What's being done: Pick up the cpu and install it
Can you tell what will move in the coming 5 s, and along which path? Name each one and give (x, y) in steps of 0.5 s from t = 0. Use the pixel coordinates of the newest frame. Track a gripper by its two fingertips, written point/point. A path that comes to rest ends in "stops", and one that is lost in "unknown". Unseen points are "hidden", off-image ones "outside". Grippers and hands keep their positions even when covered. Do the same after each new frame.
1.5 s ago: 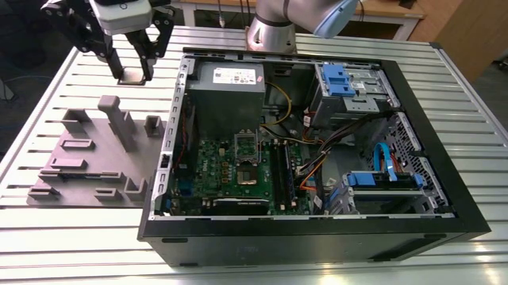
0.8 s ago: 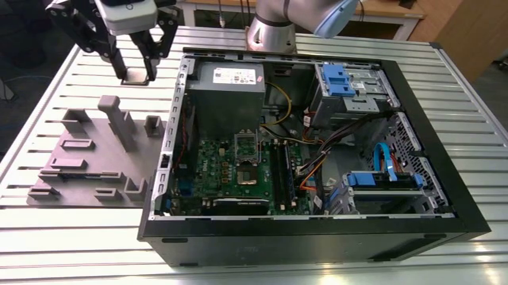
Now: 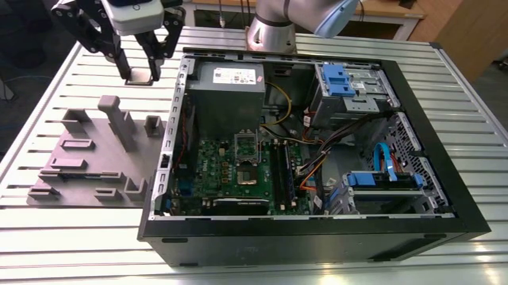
square silver CPU chip: (140, 77) (142, 77) (144, 77) (147, 77) (149, 77) (152, 77) (156, 77) (158, 77) (161, 77) (163, 77) (165, 77)
gripper: (156, 81)/(129, 80) (158, 81)/(132, 80) (161, 81)/(134, 80) (163, 82)/(137, 81) (166, 82)/(139, 81) (168, 82)/(141, 81) (171, 82)/(145, 81) (175, 82)/(148, 81) (177, 82)/(151, 81) stops

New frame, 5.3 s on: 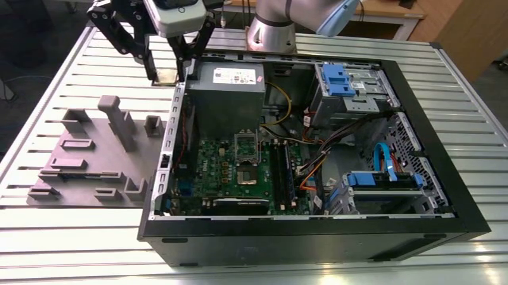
square silver CPU chip: (166, 77) (167, 77) (168, 77) (170, 77) (173, 77) (177, 77) (179, 78) (182, 80) (184, 82) (187, 82) (190, 82)
gripper: (181, 82)/(155, 81) (183, 82)/(157, 81) (184, 82)/(158, 81) (185, 82)/(159, 81) (188, 82)/(162, 81) (192, 82)/(166, 81) (194, 84)/(168, 83) (195, 87)/(168, 86) (198, 87)/(172, 86) (203, 87)/(176, 86) (205, 87)/(179, 87)

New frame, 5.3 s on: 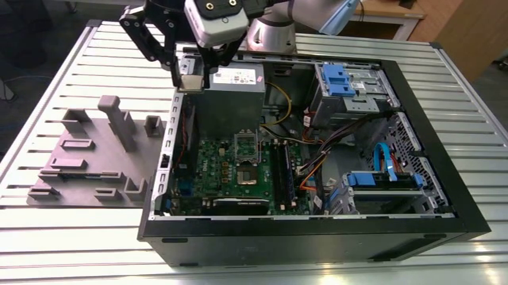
square silver CPU chip: (191, 82) (193, 82) (195, 82) (196, 82) (197, 82) (198, 82) (202, 83) (207, 83) (211, 83) (217, 83) (222, 84)
gripper: (206, 87)/(180, 87) (208, 88)/(182, 87) (210, 88)/(184, 87) (210, 88)/(184, 87) (211, 88)/(185, 87) (212, 88)/(186, 87) (217, 88)/(191, 87) (222, 88)/(196, 87) (226, 88)/(201, 87) (232, 88)/(206, 87) (237, 88)/(211, 87)

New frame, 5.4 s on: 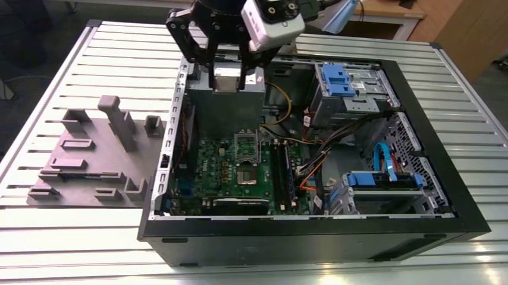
square silver CPU chip: (226, 84) (232, 84) (238, 84) (244, 85) (250, 85) (255, 85) (260, 85) (265, 86) stops
gripper: (241, 88)/(215, 87) (247, 88)/(221, 87) (253, 88)/(228, 87) (259, 88)/(234, 87) (264, 88)/(239, 87) (269, 88)/(244, 87) (273, 88)/(248, 87) (279, 88)/(254, 87) stops

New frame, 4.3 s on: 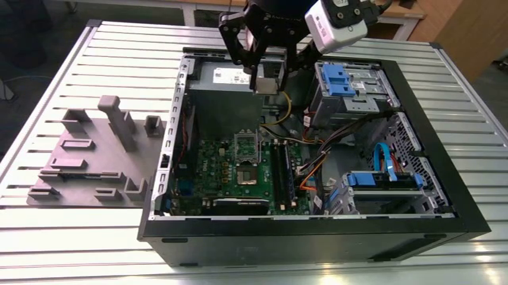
square silver CPU chip: (267, 86) (266, 87) (266, 88) (265, 92) (264, 95) (264, 98) (263, 100) (263, 102) (262, 104) (262, 106) (261, 108)
gripper: (280, 88)/(255, 87) (280, 88)/(255, 87) (279, 91)/(254, 90) (278, 95)/(253, 94) (277, 99)/(253, 97) (277, 101)/(253, 100) (277, 103)/(253, 101) (277, 104)/(253, 103) (276, 106)/(253, 105) (275, 109)/(252, 108) (275, 111)/(252, 110)

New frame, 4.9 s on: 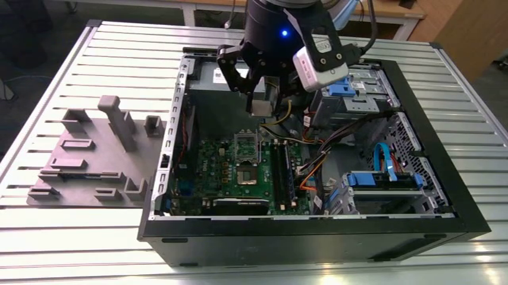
square silver CPU chip: (261, 108) (261, 108) (261, 109) (261, 110) (260, 115) (260, 118) (259, 121) (259, 124) (258, 127) (258, 131) (257, 135)
gripper: (275, 111)/(252, 110) (275, 111)/(252, 110) (275, 111)/(252, 110) (275, 112)/(252, 111) (274, 116)/(251, 115) (274, 121)/(251, 120) (273, 123)/(251, 122) (273, 127)/(251, 126) (272, 130)/(250, 130) (271, 133)/(250, 134) (270, 137)/(249, 137)

